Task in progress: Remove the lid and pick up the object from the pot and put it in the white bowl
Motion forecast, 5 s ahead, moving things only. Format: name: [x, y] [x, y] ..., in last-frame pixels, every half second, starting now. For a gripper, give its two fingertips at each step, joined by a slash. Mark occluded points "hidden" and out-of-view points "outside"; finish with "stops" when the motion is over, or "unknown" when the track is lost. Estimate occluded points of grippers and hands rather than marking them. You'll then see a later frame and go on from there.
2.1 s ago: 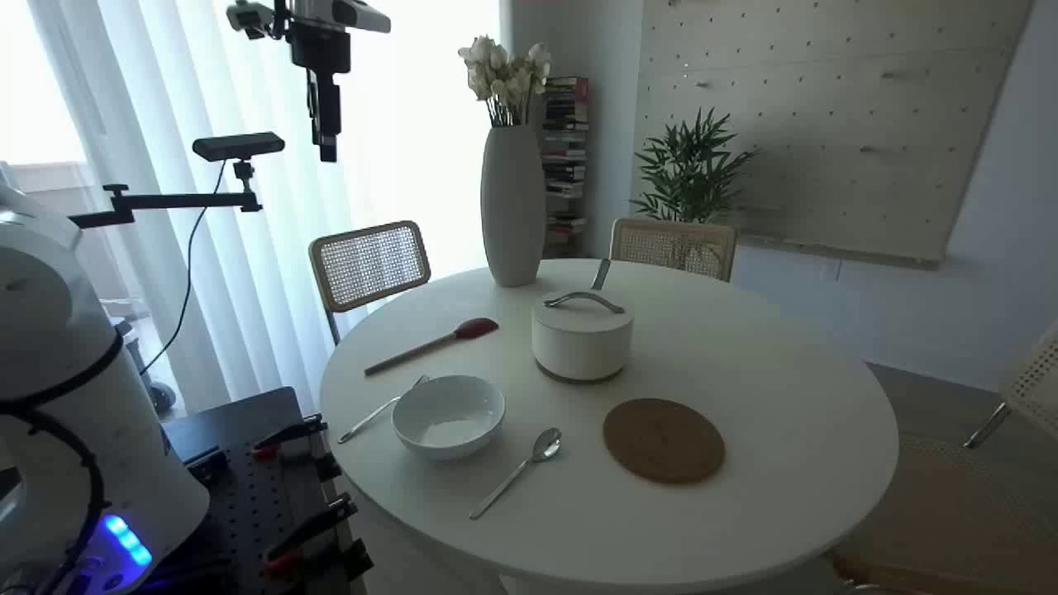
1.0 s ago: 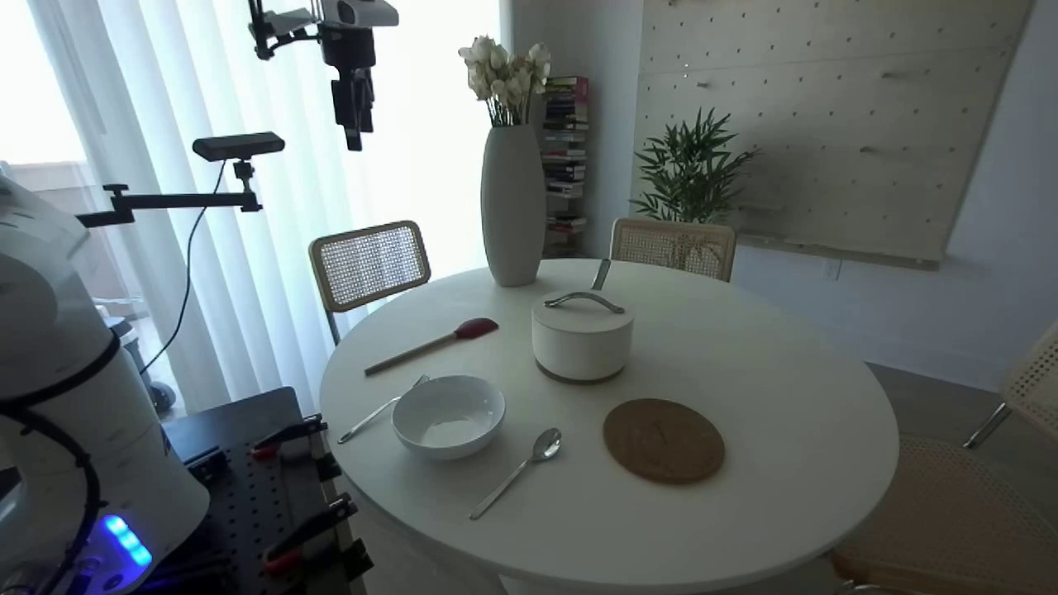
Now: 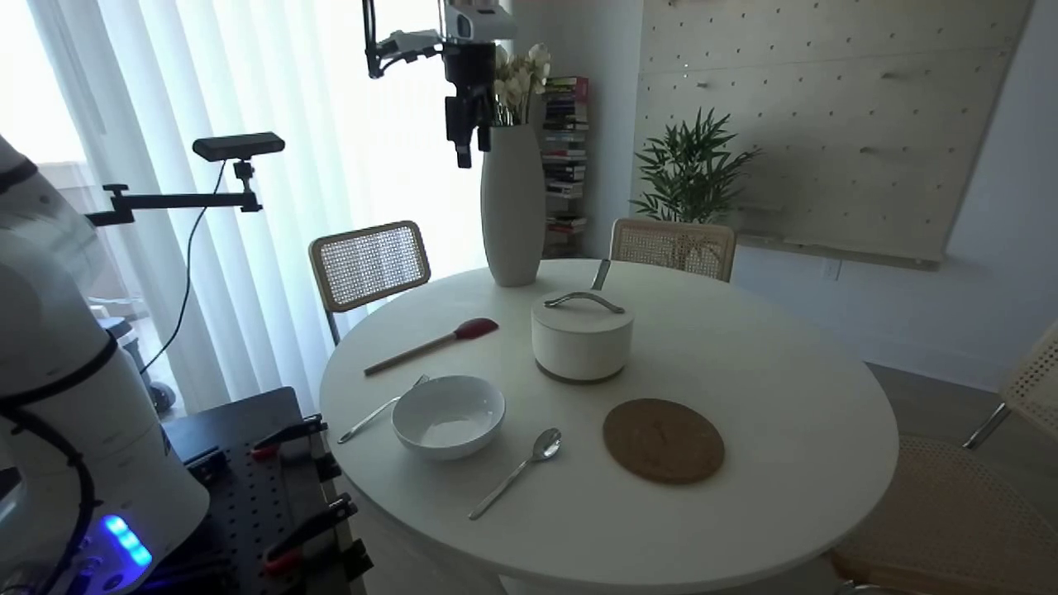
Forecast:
gripper: [468, 167]/[485, 151] [518, 184]/[527, 170] [551, 194]/[555, 181] [565, 214]/[565, 200] [568, 242]/[569, 228] [575, 261]/[576, 246] [582, 273]/[581, 258] [582, 285]/[582, 271] [577, 293]/[577, 280] [574, 299]/[575, 286] [571, 310]/[572, 299]

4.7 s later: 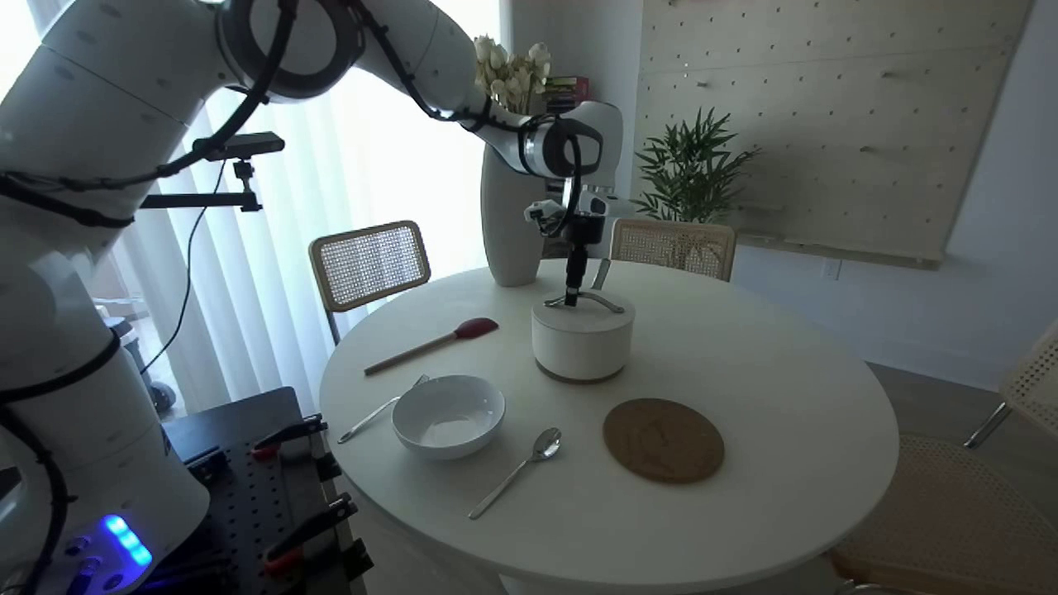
white pot lid with metal handle: [582, 309] [582, 309] [583, 306] [585, 303] [590, 294] [595, 283] [602, 282] [610, 296] [623, 313] [637, 336] [641, 362]
gripper: [572, 305]/[573, 292] [570, 311]/[571, 303] [569, 308]/[569, 305] [572, 302]/[573, 298] [587, 271]/[587, 267] [593, 267]/[594, 263] [607, 265]/[609, 262] [611, 278]/[615, 275] [627, 298]/[632, 294] [645, 319]/[650, 315] [647, 352]/[653, 347]

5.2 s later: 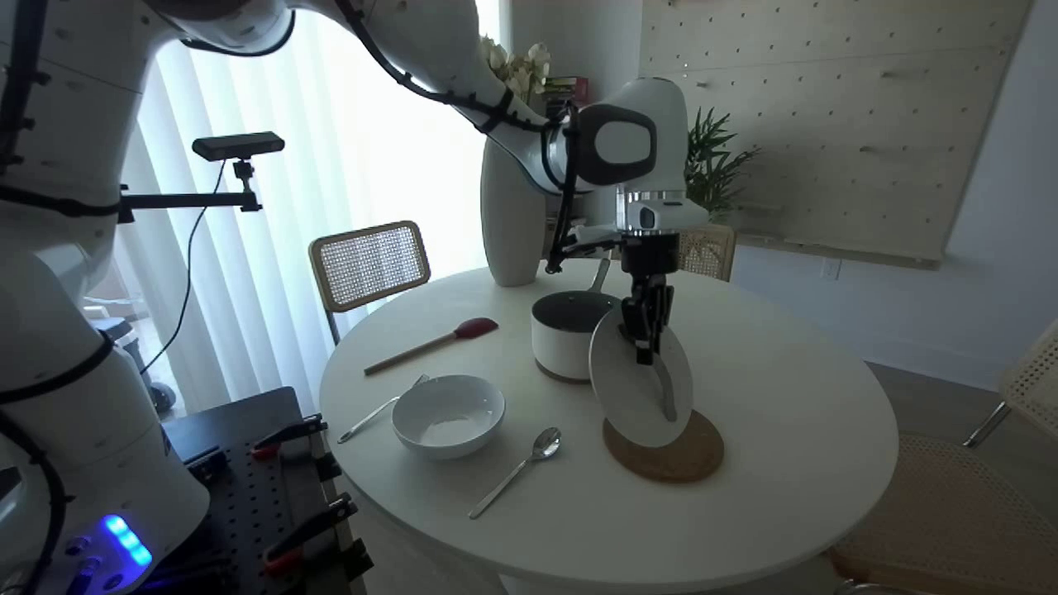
white pot lid with metal handle: [641, 374] [648, 391] [651, 409] [651, 433] [653, 443] stops
gripper: [647, 363]/[653, 358] [654, 380]/[659, 374] [673, 386]/[679, 380] [689, 387]/[695, 381] [700, 380]/[704, 374] [680, 315]/[681, 309] [611, 243]/[612, 234] [576, 224]/[577, 212] [582, 227]/[581, 216] [589, 237]/[586, 225] [599, 255]/[593, 242]

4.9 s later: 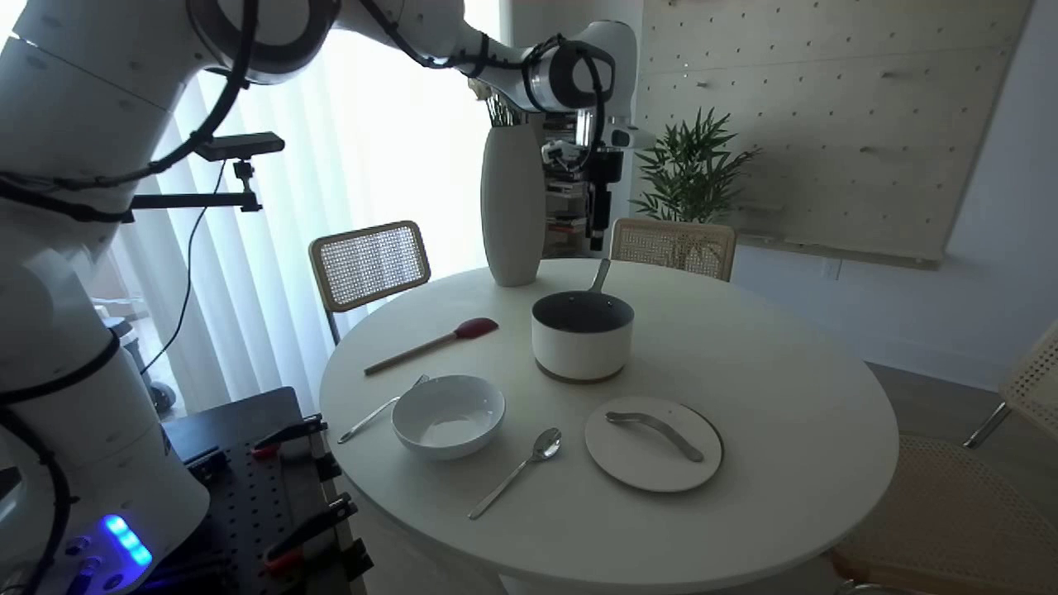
gripper: [597, 250]/[591, 237] [601, 266]/[594, 253] [595, 279]/[589, 267] [591, 290]/[584, 277] [590, 296]/[584, 283] [595, 302]/[589, 289] [602, 312]/[595, 298] [603, 322]/[596, 308] [611, 329]/[603, 315] stops

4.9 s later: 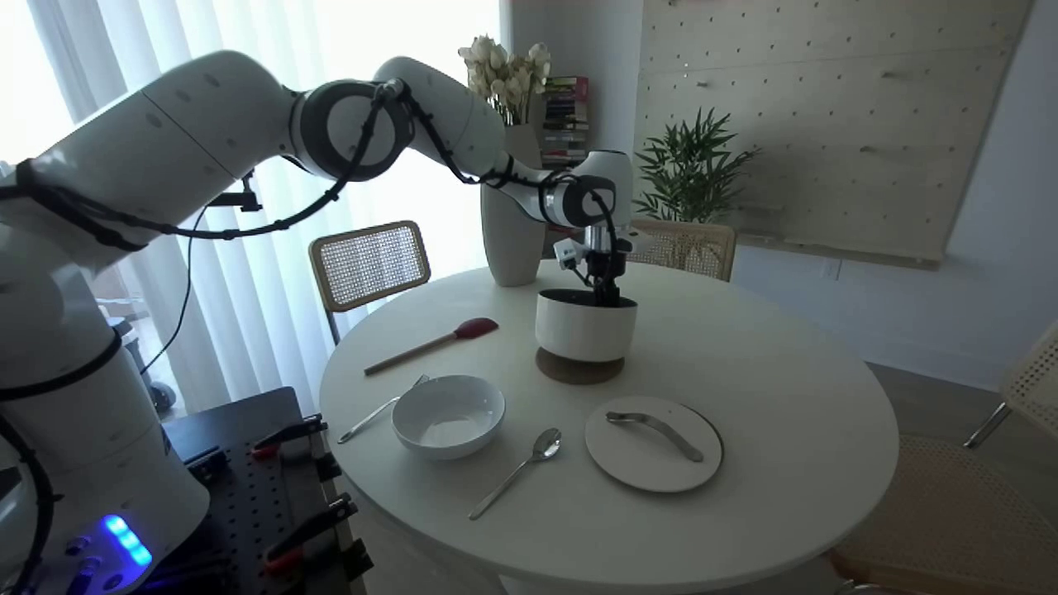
gripper: [610, 333]/[602, 316] [604, 334]/[598, 316] [590, 342]/[586, 323] [575, 356]/[572, 335] [567, 355]/[564, 333] [567, 354]/[565, 333] [569, 354]/[567, 333] [559, 350]/[560, 329] [555, 352]/[557, 332] [556, 358]/[557, 338] [557, 364]/[558, 344]

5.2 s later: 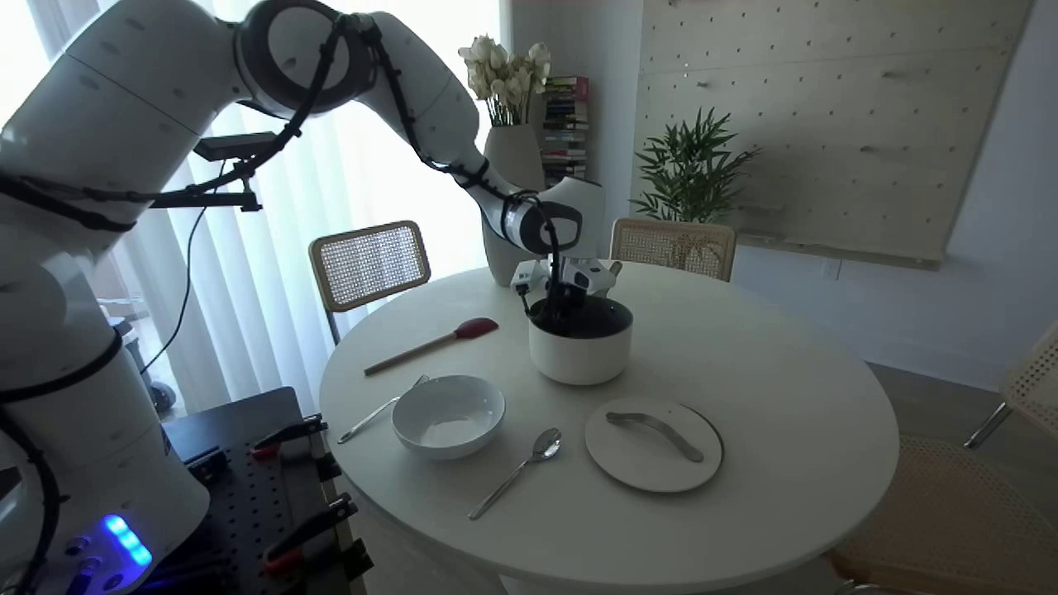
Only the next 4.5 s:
small beige item: hidden hidden hidden hidden [564, 322] [569, 300] [564, 278] [533, 274] [486, 287] [439, 300]
gripper: [557, 366]/[558, 346] [556, 373]/[556, 360] [556, 372]/[556, 368] [558, 368]/[558, 368] [564, 351]/[564, 351] [574, 324]/[574, 324] [574, 300]/[574, 300] [549, 293]/[549, 293] [502, 302]/[502, 302] [442, 318]/[442, 318]

